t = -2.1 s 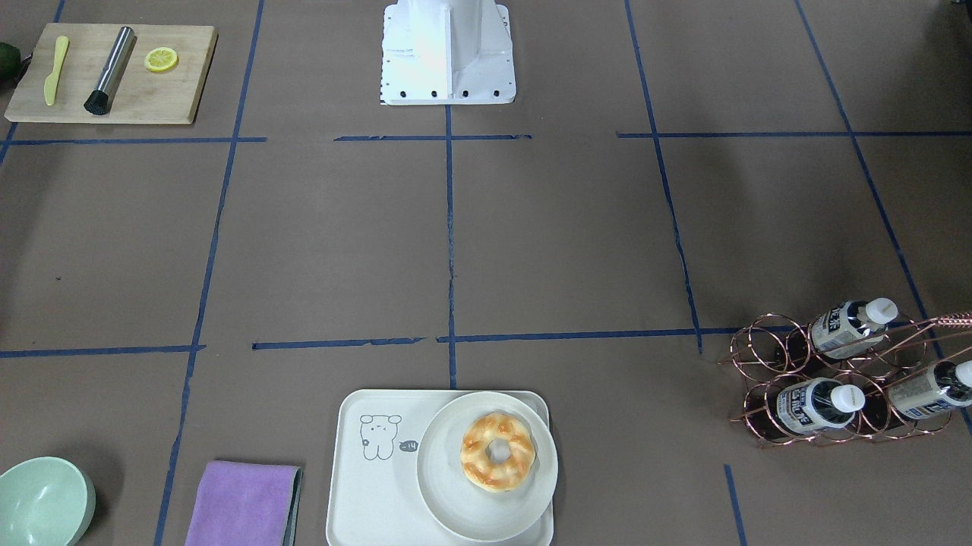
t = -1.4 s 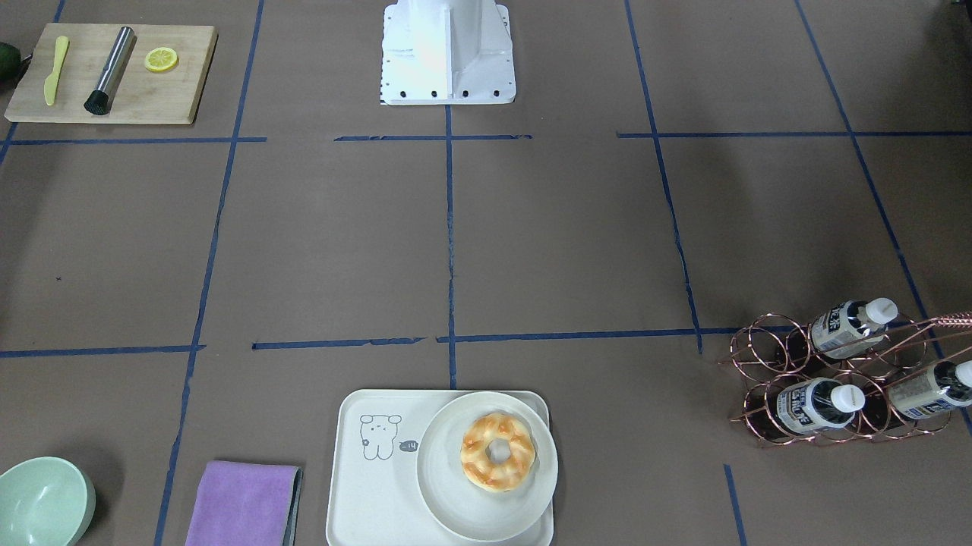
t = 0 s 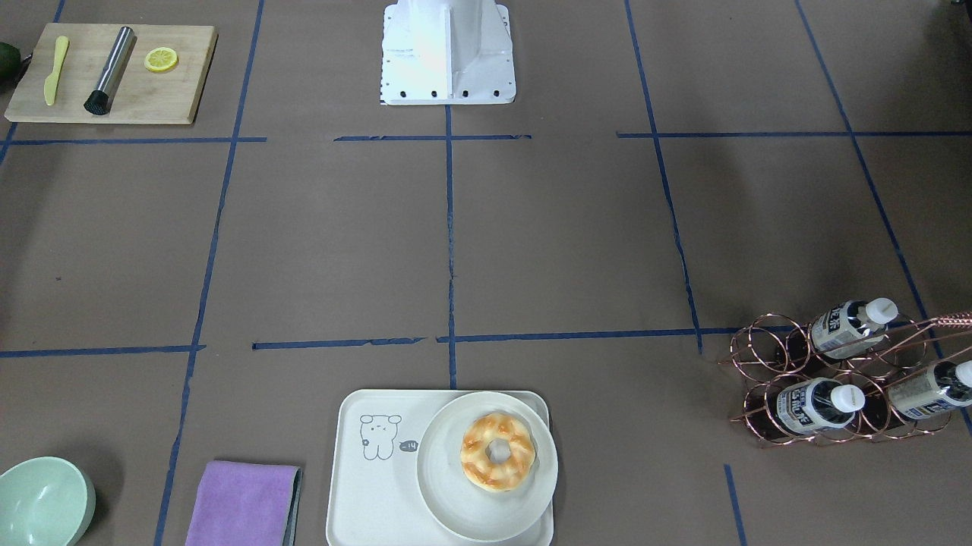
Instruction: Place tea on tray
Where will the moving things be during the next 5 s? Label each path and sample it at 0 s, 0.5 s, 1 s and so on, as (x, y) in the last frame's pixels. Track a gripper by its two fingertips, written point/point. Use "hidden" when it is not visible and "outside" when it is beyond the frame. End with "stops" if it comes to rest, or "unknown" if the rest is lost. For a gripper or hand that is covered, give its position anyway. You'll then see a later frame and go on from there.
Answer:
robot's left gripper: outside outside outside outside/(952, 217) (964, 250)/(898, 248) (924, 265)/(859, 264) (919, 284)/(855, 285) (916, 296)/(856, 296) (899, 302)/(869, 302) (898, 301)/(872, 301) (908, 297)/(882, 297)

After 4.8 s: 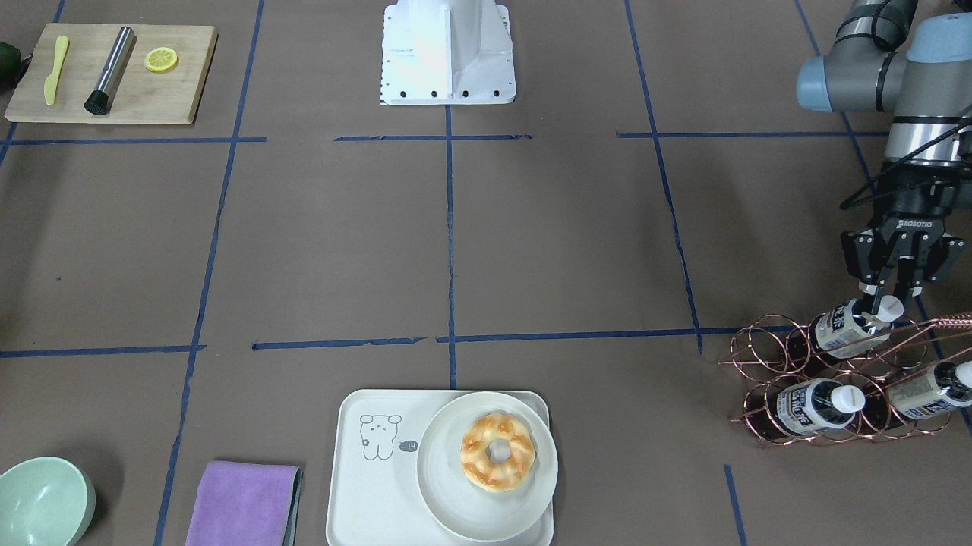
dark tea bottle with white cap: (838, 332) (859, 327) (879, 323) (854, 303) (781, 268) (707, 232) (631, 209) (553, 206) (476, 202) (455, 211) (444, 219)
robot's left gripper: (901, 300)/(876, 300) (913, 293)/(887, 292) (947, 285)/(920, 284) outside/(958, 261) outside/(960, 169) (856, 160)/(825, 160) (634, 161)/(607, 160) (514, 169)/(489, 167) (485, 173)/(461, 171) (465, 185)/(441, 183) (460, 195)/(438, 194)

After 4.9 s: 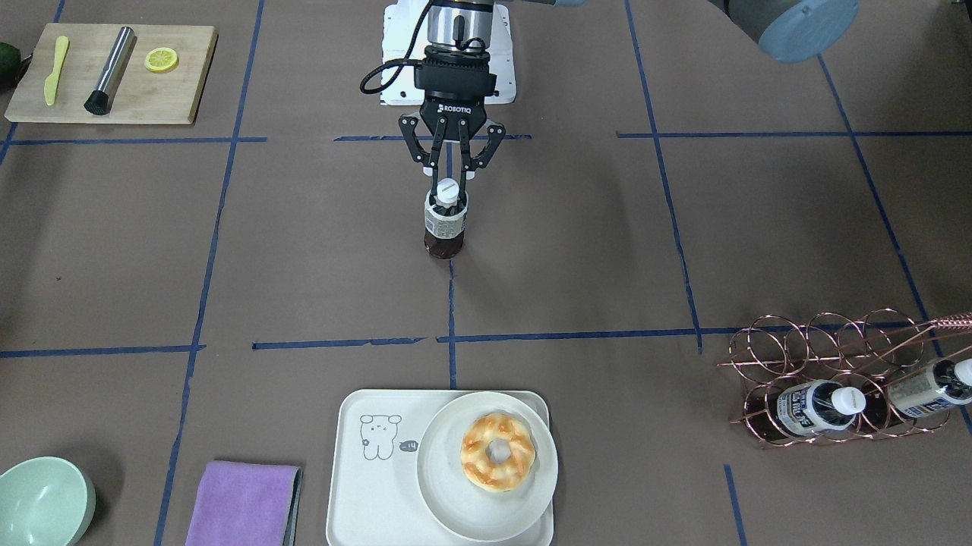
robot's left gripper: (460, 195)/(438, 193) (463, 191)/(432, 188) (479, 175)/(414, 169) (536, 175)/(468, 167) (697, 170)/(627, 164) (868, 130)/(795, 128) outside/(903, 107) outside/(946, 119) outside/(957, 118) stops
robot's right gripper: outside outside outside outside (10, 211)/outside (169, 179)/(97, 194) (283, 141)/(210, 154) (358, 138)/(286, 151) (422, 147)/(351, 158) (468, 161)/(402, 168) (477, 177)/(412, 181)

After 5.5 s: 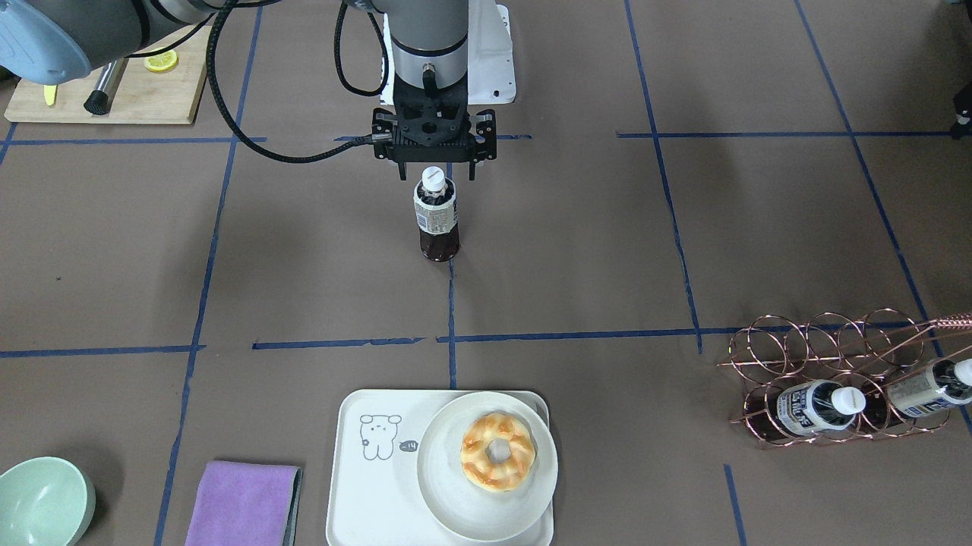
dark tea bottle with white cap: (436, 215) (436, 215) (435, 215) (432, 215) (427, 220) (405, 298) (383, 377) (364, 436) (357, 460) stops
robot's left gripper: outside/(958, 120) outside/(958, 120) outside/(958, 119) outside/(958, 120) outside/(963, 119) outside/(968, 117) outside/(970, 115) stops
robot's right gripper: (471, 180)/(410, 182) (459, 186)/(411, 187) (451, 188)/(414, 189) (447, 185)/(424, 186) (431, 180)/(405, 182) (368, 245)/(339, 245) (366, 343)/(336, 342) (362, 424)/(331, 423) (358, 446)/(327, 445) (364, 442)/(334, 441) (366, 441)/(336, 440)

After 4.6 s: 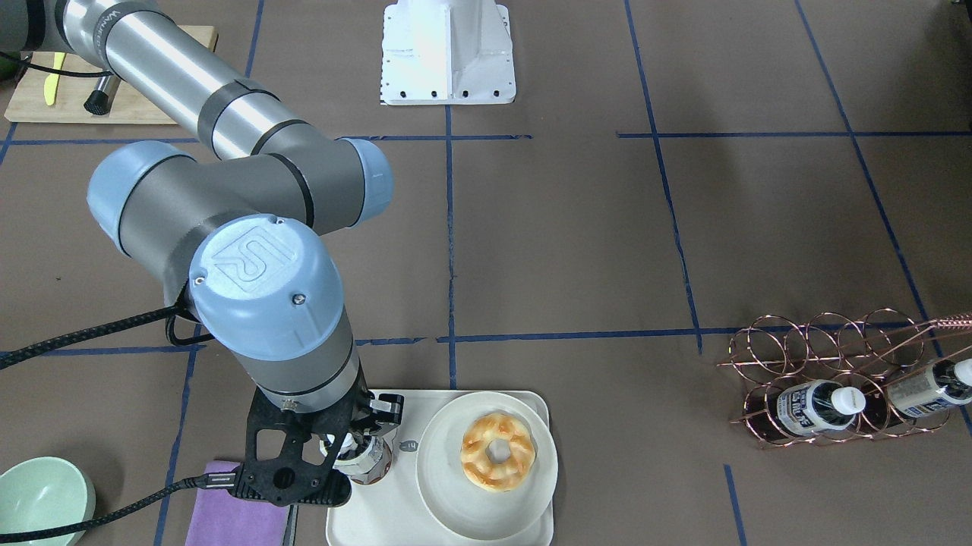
robot's right gripper: (365, 441)/(335, 440) (367, 443)/(337, 442) (368, 445)/(338, 444) (377, 444)/(324, 446) (389, 442)/(307, 446) (273, 392)/(191, 400) (53, 284)/outside outside outside outside outside

